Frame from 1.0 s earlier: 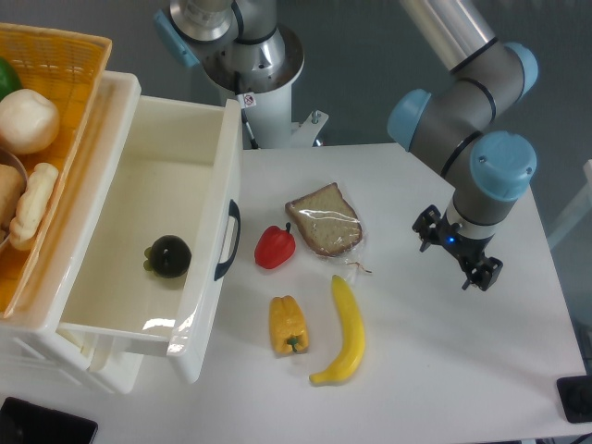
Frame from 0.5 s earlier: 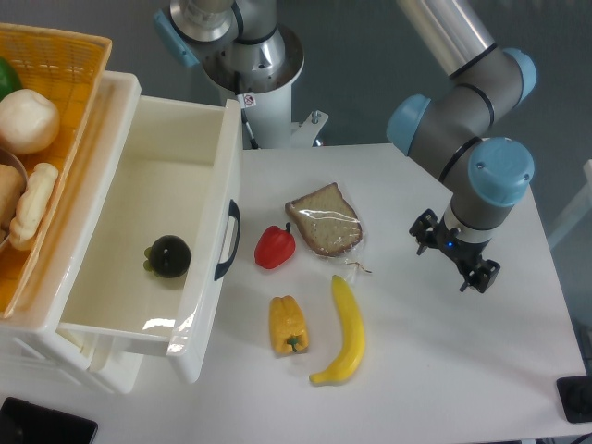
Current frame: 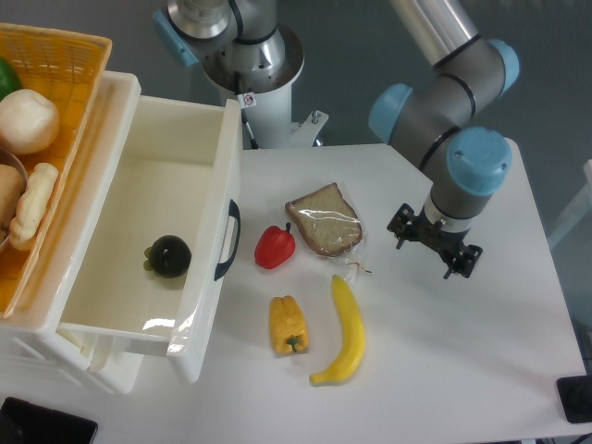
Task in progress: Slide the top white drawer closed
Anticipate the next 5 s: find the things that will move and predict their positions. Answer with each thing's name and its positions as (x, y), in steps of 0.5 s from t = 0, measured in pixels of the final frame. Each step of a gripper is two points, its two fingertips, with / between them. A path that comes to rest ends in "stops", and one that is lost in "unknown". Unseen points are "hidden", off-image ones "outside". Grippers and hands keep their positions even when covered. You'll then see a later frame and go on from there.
white drawer with black handle: (159, 231) (159, 231) (159, 231) (159, 231) (157, 230) (152, 229) (135, 227) (107, 223) (84, 220) (71, 218) (69, 218)
dark round mangosteen: (168, 256) (168, 256) (168, 256) (168, 256) (167, 255) (162, 254) (144, 252) (114, 248) hidden hidden hidden
gripper: (444, 272)/(401, 245) (400, 265)/(375, 254) (313, 243)/(312, 243) (273, 244)/(273, 244) (245, 249)/(245, 249) (235, 241)/(235, 241) (216, 238)/(216, 238) (186, 237)/(186, 237) (159, 235)/(159, 235) (145, 233)/(145, 233) (180, 247)/(147, 229)

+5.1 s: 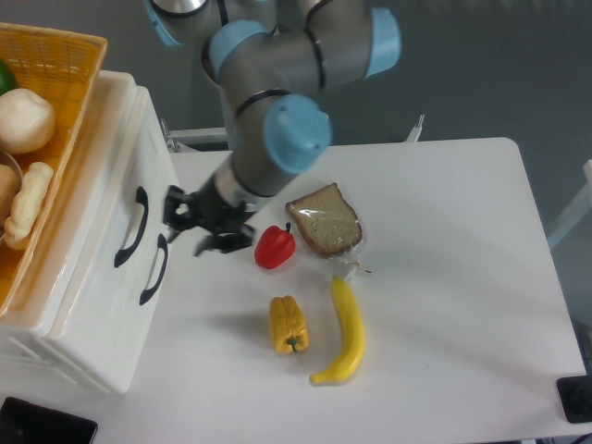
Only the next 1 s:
gripper: (198, 252)/(155, 229) (332, 275)/(278, 258) (442, 269)/(390, 245)

